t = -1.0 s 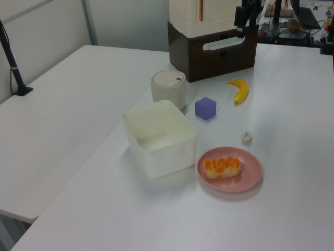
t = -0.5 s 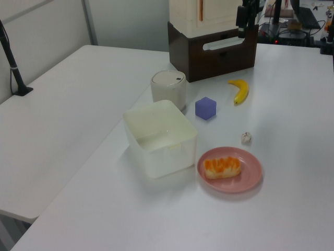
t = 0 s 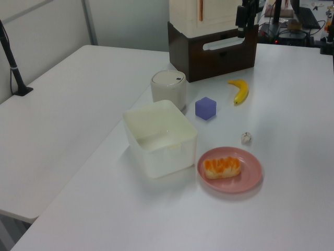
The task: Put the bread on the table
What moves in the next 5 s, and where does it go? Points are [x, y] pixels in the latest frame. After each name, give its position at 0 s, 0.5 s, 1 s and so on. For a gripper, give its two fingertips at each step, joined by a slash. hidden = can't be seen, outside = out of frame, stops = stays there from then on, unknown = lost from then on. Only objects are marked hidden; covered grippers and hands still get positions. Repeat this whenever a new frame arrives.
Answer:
orange-topped bread loaf: [222, 168] [222, 168] [222, 168] [222, 168] [222, 168] [222, 168] [222, 168] [222, 168] [222, 168] [228, 159] [246, 132]
gripper: [250, 29]/[241, 38] [250, 29]/[241, 38] [249, 32]/[241, 41] [246, 49]/[241, 61] [253, 83]/[258, 101] [256, 107]/[265, 128] [239, 133]/[239, 154] [232, 154]/[232, 178] [227, 157]/[226, 172] [231, 155]/[231, 158] [250, 125]/[251, 126]

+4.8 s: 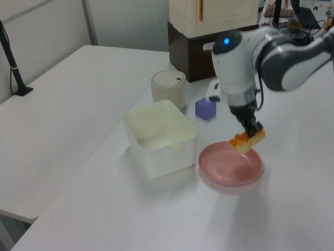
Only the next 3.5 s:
orange-topped bread loaf: [247, 141] [244, 110] [244, 109] [247, 115] [249, 120] stops
gripper: [249, 135]/[251, 137] [246, 105]/[247, 106] [247, 104]/[248, 105] [241, 95]/[247, 107] [234, 73]/[234, 87] [236, 40]/[226, 50] [247, 20]/[236, 27] [250, 33]/[240, 41]

